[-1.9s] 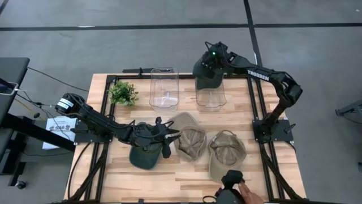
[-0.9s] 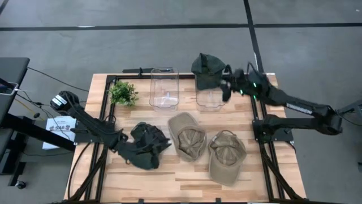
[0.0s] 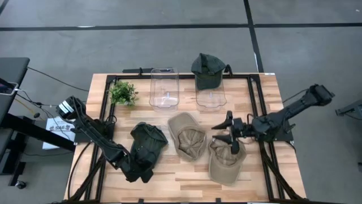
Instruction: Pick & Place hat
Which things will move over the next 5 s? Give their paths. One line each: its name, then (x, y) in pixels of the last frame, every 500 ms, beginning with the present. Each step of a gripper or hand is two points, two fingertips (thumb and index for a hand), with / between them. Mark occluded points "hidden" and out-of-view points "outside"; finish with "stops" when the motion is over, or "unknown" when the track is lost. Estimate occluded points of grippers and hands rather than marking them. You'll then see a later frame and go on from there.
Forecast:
dark green baseball cap: (148, 146) (148, 146) (148, 146) (148, 146) (149, 146) (151, 147) (156, 146) (161, 142) (163, 136) (169, 126) (179, 135)
robot's left gripper: (152, 164)/(154, 167) (135, 155)/(137, 157) (131, 152)/(134, 154) (130, 149)/(133, 151) (131, 153)/(134, 154) (137, 155)/(139, 157) (144, 155)/(144, 155) (147, 148)/(147, 148) (149, 142)/(149, 143) (155, 132)/(155, 132) (166, 139)/(166, 140)
robot's right gripper: (212, 137)/(211, 130) (204, 151)/(202, 143) (202, 154)/(200, 147) (203, 158)/(201, 150) (204, 158)/(202, 151) (204, 158)/(202, 151) (204, 158)/(202, 151) (201, 153)/(199, 146) (194, 136)/(194, 132) (196, 108)/(196, 107) (182, 124)/(182, 124)

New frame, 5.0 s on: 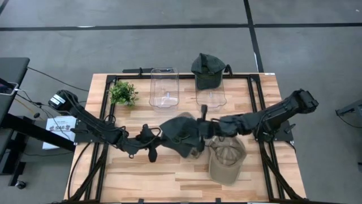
robot's right gripper: (182, 124)/(182, 124) (185, 128)/(185, 128) (185, 115)/(185, 115) (187, 107)/(187, 107) (172, 112)/(172, 112) (186, 89)/(186, 89) (186, 93)/(186, 93) (179, 103)/(179, 103) (177, 92)/(177, 92) (177, 105)/(177, 105) (178, 113)/(178, 113)

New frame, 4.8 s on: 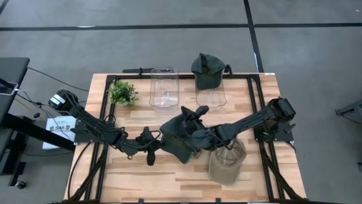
dark green baseball cap: (179, 139) (180, 143) (180, 146) (180, 144) (180, 144) (181, 143) (187, 133) (198, 116) (209, 103) (215, 94) (216, 86)
robot's right gripper: (182, 108)/(182, 108) (183, 117)/(183, 117) (189, 120)/(190, 117) (187, 127)/(190, 118) (188, 127)/(191, 118) (184, 127)/(187, 120) (185, 125)/(185, 125) (193, 110)/(193, 110) (207, 92)/(207, 92) (216, 81)/(216, 81) (212, 72)/(212, 72)

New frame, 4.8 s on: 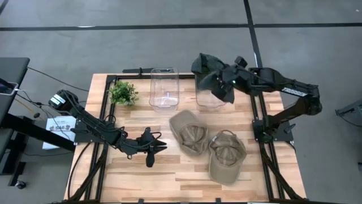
dark green baseball cap: (217, 86) (215, 85) (213, 84) (212, 83) (210, 80) stops
human hand: outside outside outside outside outside (231, 197)/(232, 190) (235, 195)/(236, 188) (239, 202)/(241, 195) outside outside outside
robot's left gripper: (167, 145)/(167, 147) (167, 145)/(167, 147) (167, 144)/(167, 147) (167, 144)/(168, 147) (168, 143)/(168, 146) (168, 142)/(168, 145) (168, 142)/(168, 145) (167, 142)/(168, 145) (167, 143)/(168, 145) (168, 148)/(168, 151) (176, 155)/(176, 158)
robot's right gripper: (217, 73)/(217, 73) (212, 77)/(212, 77) (211, 75)/(211, 75) (204, 79)/(204, 79) (202, 70)/(202, 70) (201, 69)/(202, 66) (205, 67)/(207, 61) (207, 67)/(209, 62) (206, 84)/(208, 79) (209, 128)/(210, 122) (209, 149)/(209, 144)

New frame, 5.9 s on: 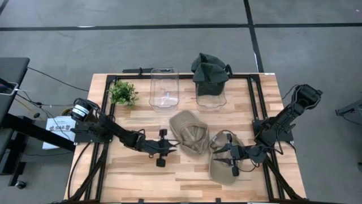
robot's left gripper: (176, 148)/(176, 150) (179, 145)/(178, 148) (176, 131)/(176, 136) (174, 130)/(173, 134) (176, 129)/(176, 133) (178, 142)/(178, 142) (176, 142)/(176, 143) (176, 138)/(176, 142) (176, 135)/(175, 140) (175, 130)/(175, 134) (175, 130)/(175, 133)

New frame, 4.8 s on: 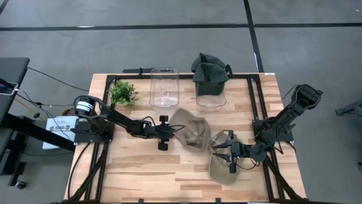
tan baseball cap: (191, 130) (191, 122) (193, 126) (195, 130) (197, 137) (198, 146) (198, 148) (200, 146) (200, 145) (198, 147) (197, 148)
clear plastic bin: (164, 90) (157, 90) stops
robot's left gripper: (174, 130)/(174, 134) (176, 129)/(176, 130) (178, 136)/(178, 136) (178, 146)/(178, 146) (179, 149)/(179, 149) (179, 158)/(179, 158) (179, 159)/(179, 159) (178, 164)/(178, 165) (180, 154)/(180, 154) (179, 159)/(179, 159) (179, 158)/(179, 158)
robot's right gripper: (212, 154)/(212, 148) (212, 154)/(212, 148) (212, 151)/(212, 145) (212, 126)/(213, 125) (205, 116)/(205, 116) (198, 120)/(198, 120) (205, 125)/(205, 125) (216, 140)/(216, 140) (217, 159)/(217, 159) (205, 150)/(205, 150) (210, 139)/(210, 139)

